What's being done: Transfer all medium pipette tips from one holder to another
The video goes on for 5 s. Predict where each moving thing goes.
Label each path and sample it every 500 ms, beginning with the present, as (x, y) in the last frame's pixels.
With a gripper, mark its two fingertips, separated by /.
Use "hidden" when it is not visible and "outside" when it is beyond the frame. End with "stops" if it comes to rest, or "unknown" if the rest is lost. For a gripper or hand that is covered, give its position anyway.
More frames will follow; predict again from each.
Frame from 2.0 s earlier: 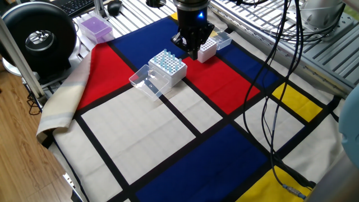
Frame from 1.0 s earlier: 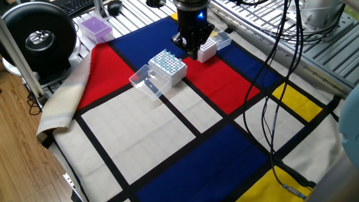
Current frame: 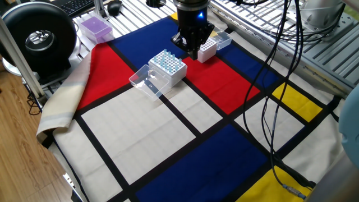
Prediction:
gripper: (194, 58)/(194, 58) (194, 58)/(194, 58) (194, 58)/(194, 58) (194, 58)/(194, 58) (194, 58)/(194, 58) (194, 58)/(194, 58) (191, 59)/(194, 57) (184, 58)/(207, 45) (187, 54)/(208, 40) (181, 51)/(199, 41) (177, 44)/(196, 35)

